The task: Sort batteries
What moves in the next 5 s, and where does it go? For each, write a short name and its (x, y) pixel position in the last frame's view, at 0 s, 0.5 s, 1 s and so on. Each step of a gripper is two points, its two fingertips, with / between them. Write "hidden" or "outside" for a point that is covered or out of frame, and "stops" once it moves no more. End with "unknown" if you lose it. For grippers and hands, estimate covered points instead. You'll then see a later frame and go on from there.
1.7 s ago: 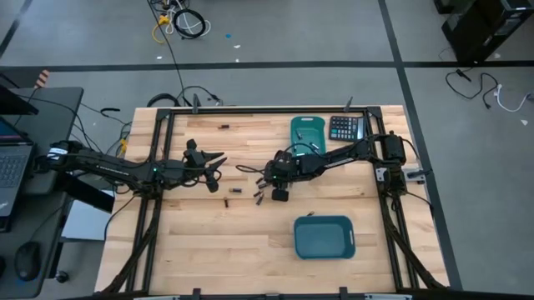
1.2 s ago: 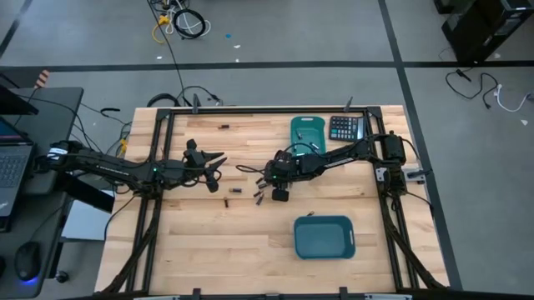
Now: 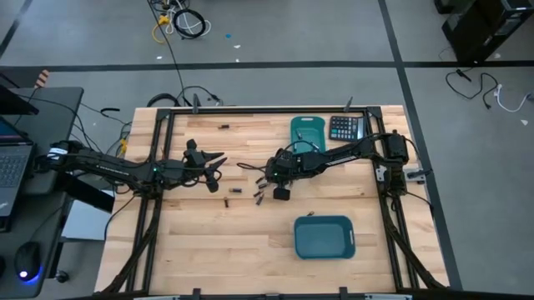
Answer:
robot's right gripper: (273, 177)/(273, 177) (276, 169)/(276, 169) (299, 147)/(299, 146) (310, 131)/(310, 130) (315, 130)/(315, 130) (316, 133)/(316, 133) (316, 133)/(316, 133) (317, 132)/(317, 129) (306, 127)/(307, 123) (285, 155)/(286, 154) (275, 180)/(275, 180)

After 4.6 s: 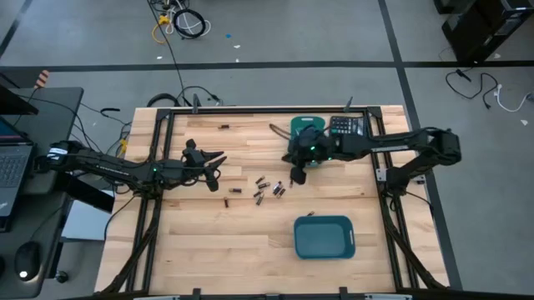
black and copper battery: (281, 193) hidden hidden hidden hidden hidden hidden hidden hidden (291, 214) (292, 220)
robot's right gripper: (282, 160)/(282, 160) (275, 182)/(275, 182) (279, 189)/(279, 189) stops

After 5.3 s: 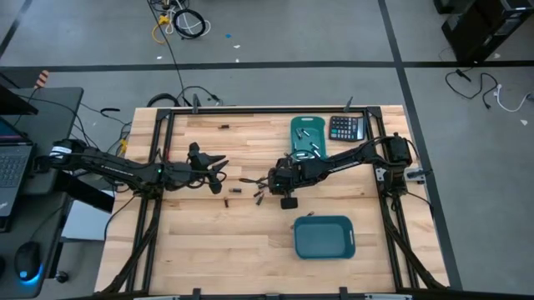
robot's left gripper: (226, 157)/(229, 161) (226, 157)/(229, 161) (226, 157)/(229, 161) (226, 157)/(229, 161) (226, 157)/(229, 161) (226, 157)/(229, 161) (226, 157)/(229, 161) (226, 157)/(229, 161) (226, 157)/(229, 161) (226, 157)/(229, 161) (233, 175)/(233, 180)
robot's right gripper: (278, 187)/(278, 187) (279, 190)/(279, 185) (279, 190)/(279, 188) (279, 188)/(279, 188) (278, 184)/(278, 184) (290, 161)/(290, 160) (312, 128)/(312, 128) stops

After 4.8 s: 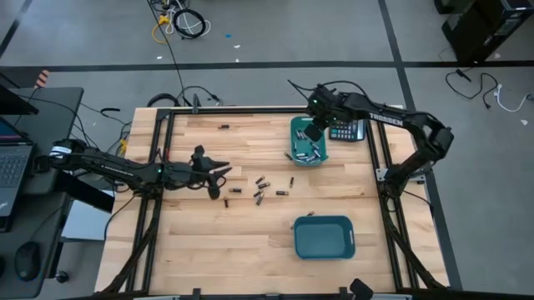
black and copper battery: (235, 190) (235, 190) (235, 190) (235, 190) (235, 190) (236, 190) (242, 188) (257, 185) (268, 179) (273, 174) (277, 168)
robot's left gripper: (230, 164)/(232, 169) (230, 181)/(231, 186) (231, 181)/(231, 186) (234, 186)/(234, 192) (233, 186)/(234, 194) (234, 189)/(234, 193) (240, 192)/(240, 193) (256, 183)/(256, 185) (268, 176)/(268, 178) (272, 171)/(272, 173) (274, 166)/(274, 169)
robot's right gripper: (315, 124)/(317, 122) (306, 140)/(307, 137) (300, 163)/(300, 160) (298, 168)/(298, 165) (298, 168)/(299, 165) (298, 169)/(298, 166) (297, 173)/(297, 170) (278, 181)/(278, 177) (277, 184)/(278, 175) (279, 183)/(279, 172) (280, 173)/(281, 162)

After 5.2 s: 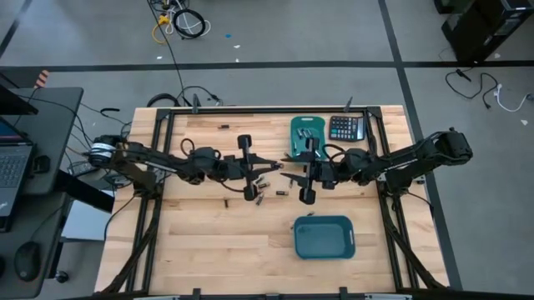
black and copper battery: (279, 166) (290, 167) (289, 166) (289, 166) (292, 168) (304, 189) (319, 217) (323, 223) stops
robot's left gripper: (277, 164)/(277, 166) (288, 164)/(288, 166) (288, 163)/(288, 167) (288, 163)/(288, 169) (289, 165)/(290, 176) (263, 161)/(266, 169) (243, 154)/(247, 162) (239, 153)/(244, 161) (240, 154)/(244, 162) (231, 156)/(235, 163) (225, 143)/(228, 150)
robot's right gripper: (280, 172)/(282, 161) (280, 171)/(282, 160) (281, 168)/(282, 163) (282, 167)/(282, 164) (288, 165)/(288, 162) (301, 188)/(301, 186) (321, 229)/(321, 227) (328, 233)/(327, 229) (328, 234)/(327, 230) (322, 220)/(321, 216) (319, 203)/(318, 199)

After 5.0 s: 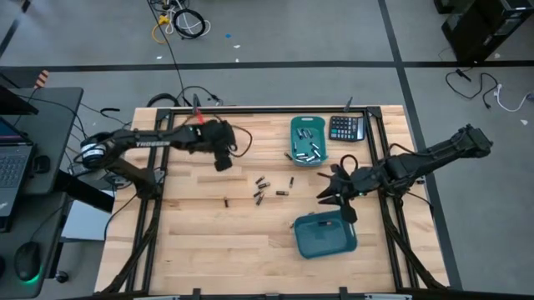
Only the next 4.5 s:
black and copper battery: hidden hidden (224, 127) (224, 127) (224, 127) (230, 126) (244, 126) (269, 146) (275, 158) (275, 158)
robot's left gripper: (225, 143)/(228, 150) (221, 125)/(222, 132) (221, 128)/(222, 134) (221, 125)/(222, 131) (222, 127)/(224, 133) (221, 129)/(221, 130) (236, 125)/(236, 126) (267, 144)/(267, 145) (275, 156)/(275, 157) (275, 157)/(275, 158)
robot's right gripper: (319, 203)/(318, 199) (316, 200)/(315, 196) (314, 199)/(314, 195) (314, 196)/(313, 192) (314, 196)/(313, 192) (314, 196)/(313, 192) (310, 193)/(310, 189) (292, 179)/(292, 174) (279, 168)/(281, 163) (279, 162)/(283, 155)

